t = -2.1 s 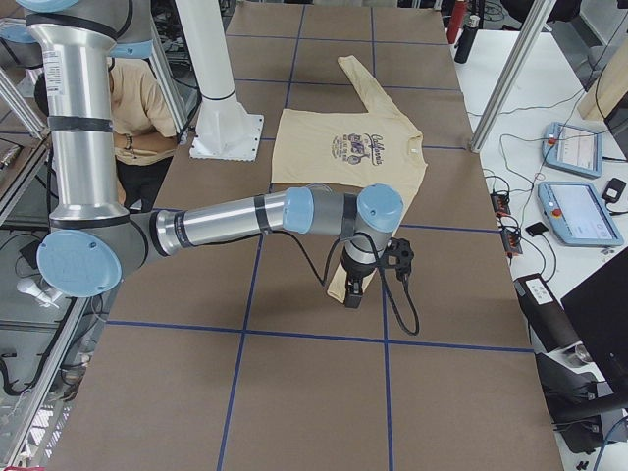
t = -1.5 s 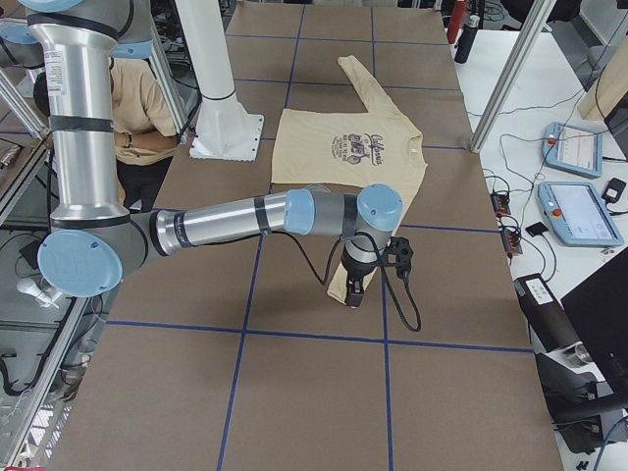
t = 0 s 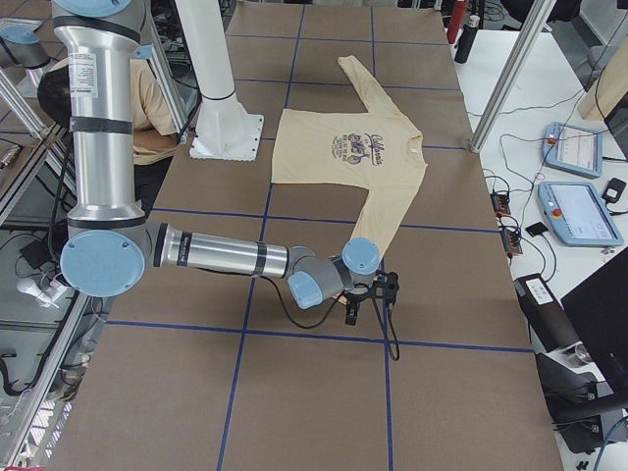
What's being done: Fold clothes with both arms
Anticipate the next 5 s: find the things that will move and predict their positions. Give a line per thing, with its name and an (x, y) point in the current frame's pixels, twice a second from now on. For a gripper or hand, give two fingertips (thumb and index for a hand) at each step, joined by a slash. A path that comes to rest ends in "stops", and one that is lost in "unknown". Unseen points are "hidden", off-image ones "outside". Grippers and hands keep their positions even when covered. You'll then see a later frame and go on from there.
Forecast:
pale yellow long-sleeve shirt: (358, 158) (358, 158) (358, 158) (358, 158) (358, 158) (358, 158) (358, 157) (358, 155) (356, 150) (355, 145) (353, 143)
robot's right gripper: (355, 290)/(351, 318) (358, 291)/(354, 316) (358, 294)/(354, 317) (356, 297)/(353, 317) (355, 299)/(353, 315) (354, 305)/(354, 305) (358, 287)/(358, 287) (372, 237)/(372, 237) (394, 167)/(394, 167) (401, 114)/(401, 114) (401, 92)/(401, 92)

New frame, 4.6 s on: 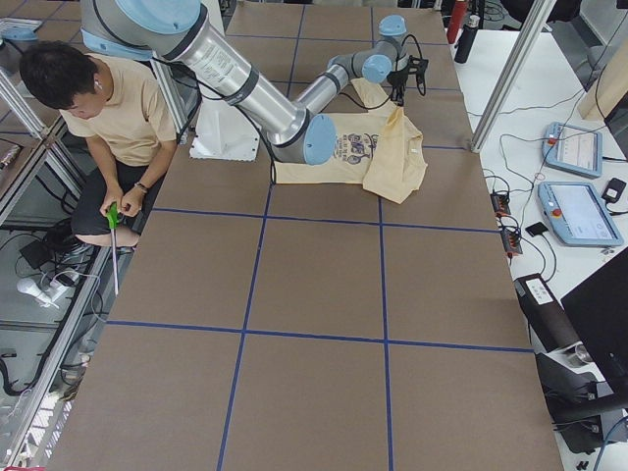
green-handled reacher stick: (114, 240) (115, 240) (116, 240) (116, 241) (114, 242) (111, 243) (109, 242) (106, 237) (105, 233) (108, 230) (113, 227)
hand on the left: (118, 208)/(105, 215) (119, 206)/(106, 214) (119, 205)/(107, 214) (118, 205)/(106, 214) (115, 206)/(105, 213) (111, 206)/(102, 212) (107, 204)/(99, 211) (103, 198)/(94, 208) (96, 183)/(87, 193) (87, 157)/(78, 163) (82, 141)/(73, 145)
hand on the right: (122, 207)/(126, 215) (117, 200)/(118, 208) (112, 192)/(111, 201) (114, 199)/(115, 207) (114, 202)/(116, 210) (111, 200)/(113, 209) (111, 200)/(111, 209) (113, 203)/(112, 212) stops
robot's left gripper: outside outside outside outside outside outside/(356, 5) (356, 13)/(353, 20) (351, 27)/(347, 33) (352, 39)/(349, 44) (352, 48)/(351, 52) (354, 52)/(352, 56)
robot's right gripper: (401, 107)/(401, 107) (399, 91)/(399, 91) (395, 90)/(395, 90) (391, 88)/(391, 88) (390, 84)/(388, 91) (391, 77)/(386, 94) (392, 89)/(386, 107) (392, 105)/(385, 123) (389, 115)/(383, 133) (388, 119)/(381, 138) (387, 122)/(380, 140)

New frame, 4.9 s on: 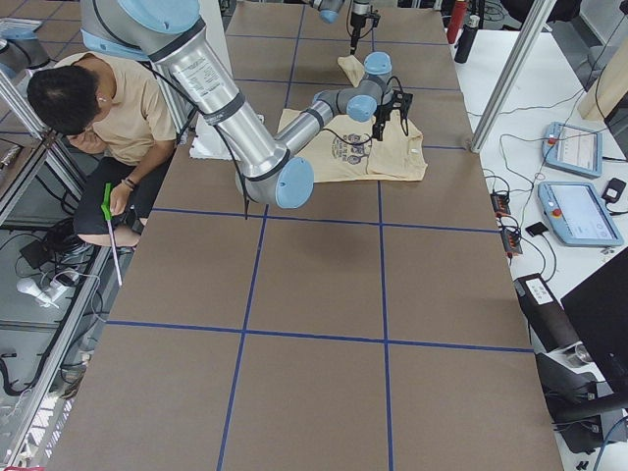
green-handled reacher stick: (111, 228) (119, 227) (128, 226) (131, 222) (133, 217) (133, 218) (133, 220) (133, 223) (135, 222) (138, 219) (139, 218)
hand on the left: (80, 136)/(71, 139) (89, 160)/(82, 166) (97, 185)/(93, 193) (105, 198)/(101, 207) (113, 208)/(110, 217) (119, 205)/(117, 215) (123, 210)/(122, 221) (126, 215)/(125, 227) (130, 217)/(128, 230) (134, 218)/(131, 231) (136, 222)/(132, 234)
hand on the right: (111, 204)/(112, 214) (117, 207)/(120, 215) (124, 209)/(129, 217) (120, 207)/(123, 215) (114, 204)/(114, 212) stops
robot's left gripper: (354, 51)/(352, 55) (353, 55)/(351, 59) (352, 56)/(351, 59) (352, 56)/(351, 59) (352, 56)/(351, 59) (352, 56)/(351, 59) (352, 58)/(352, 58) (358, 57)/(358, 57) (366, 77)/(366, 77) (379, 96)/(379, 96) (398, 114)/(398, 114)
robot's right gripper: (387, 122)/(380, 140) (387, 121)/(380, 139) (387, 120)/(380, 139) (387, 120)/(380, 139) (386, 120)/(379, 139) (385, 120)/(379, 138) (385, 120)/(378, 138) (383, 121)/(377, 140) (382, 145)/(377, 166) (385, 184)/(382, 206) (387, 196)/(384, 219)

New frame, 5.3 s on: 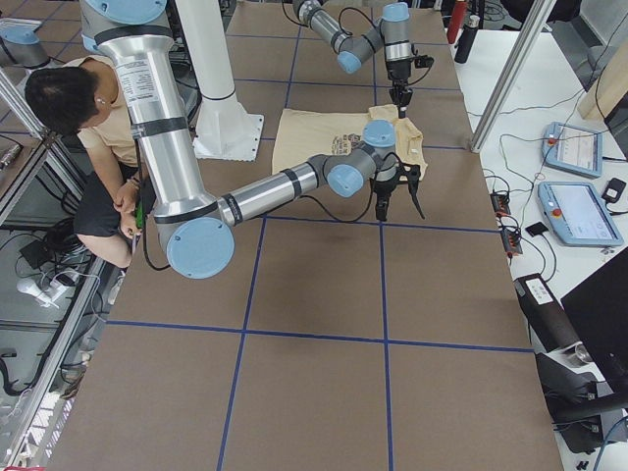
hand on the right: (116, 201)/(118, 210) (115, 202)/(116, 211) (112, 196)/(112, 204) (106, 175)/(102, 181) (100, 153)/(93, 158) (95, 136)/(85, 140) (96, 136)/(86, 140) stops
robot's left gripper: (402, 120)/(402, 120) (403, 131)/(403, 131) (396, 142)/(396, 142) (391, 148)/(391, 148) (387, 152)/(387, 152) (386, 154)/(387, 154) (385, 152)/(391, 153) (380, 139)/(386, 140) (369, 103)/(371, 105) (360, 75)/(359, 77) (361, 71)/(360, 73)
robot's right gripper: (387, 197)/(384, 220) (387, 200)/(383, 223) (387, 215)/(385, 239) (387, 224)/(386, 247) (388, 224)/(386, 248) (388, 226)/(387, 249) (389, 223)/(387, 247) (382, 196)/(377, 219) (353, 166)/(343, 186) (314, 163)/(301, 180) (291, 165)/(277, 181)

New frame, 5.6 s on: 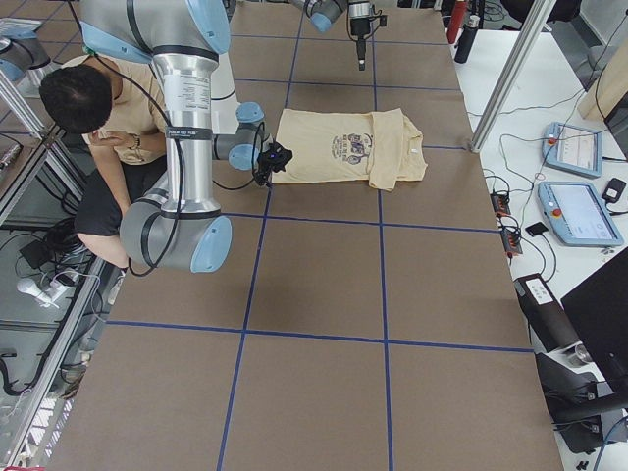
hand on the right: (101, 134)/(89, 138) (94, 138)/(83, 143) (98, 133)/(88, 140) (100, 130)/(91, 138) (101, 130)/(91, 138) (96, 141)/(87, 148) (91, 155)/(81, 161) (90, 171)/(81, 177) (100, 189)/(93, 199) stops
robot's left gripper: (363, 70)/(362, 72) (363, 70)/(362, 72) (363, 70)/(362, 72) (363, 71)/(363, 73) (359, 72)/(360, 74) (325, 85)/(328, 89) (296, 99)/(300, 106) (289, 103)/(291, 109) (284, 106)/(287, 113) stops
robot's right gripper: (283, 172)/(269, 186) (280, 172)/(266, 186) (279, 173)/(266, 186) (274, 180)/(274, 181) (274, 178)/(274, 178) (271, 177)/(271, 177) stops

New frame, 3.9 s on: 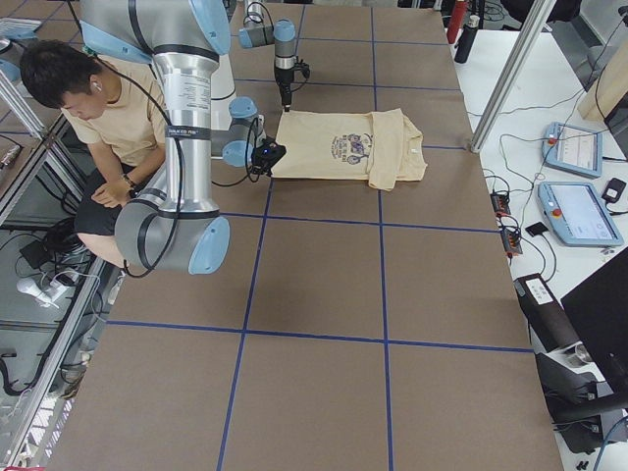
pale yellow long-sleeve shirt: (349, 146) (349, 146) (349, 146) (349, 146) (349, 146) (345, 144) (339, 142) (347, 143) (358, 145) (368, 146) (372, 147)
hand on the right: (100, 189)/(93, 199) (101, 190)/(94, 200) (103, 190)/(96, 200) (104, 190)/(97, 201) (106, 190)/(99, 201) (106, 190)/(98, 201) (105, 190)/(97, 201) (105, 194)/(101, 204) (106, 197)/(106, 208) (106, 201)/(111, 212) (104, 202)/(110, 212)
robot's left gripper: (285, 106)/(287, 112) (284, 108)/(286, 113) (284, 108)/(286, 113) (284, 108)/(286, 113) (285, 110)/(286, 112) (281, 106)/(281, 107) (276, 95)/(276, 95) (291, 89)/(292, 89) (331, 87)/(331, 87) (364, 87)/(364, 87) (387, 97)/(387, 97)
robot's right gripper: (270, 175)/(269, 175) (270, 175)/(269, 175) (270, 175)/(270, 175) (270, 175)/(269, 175) (270, 175)/(270, 175) (269, 171)/(269, 171) (262, 159)/(262, 160) (279, 157)/(279, 158) (328, 151)/(327, 151) (369, 159)/(369, 159) (403, 172)/(403, 172)

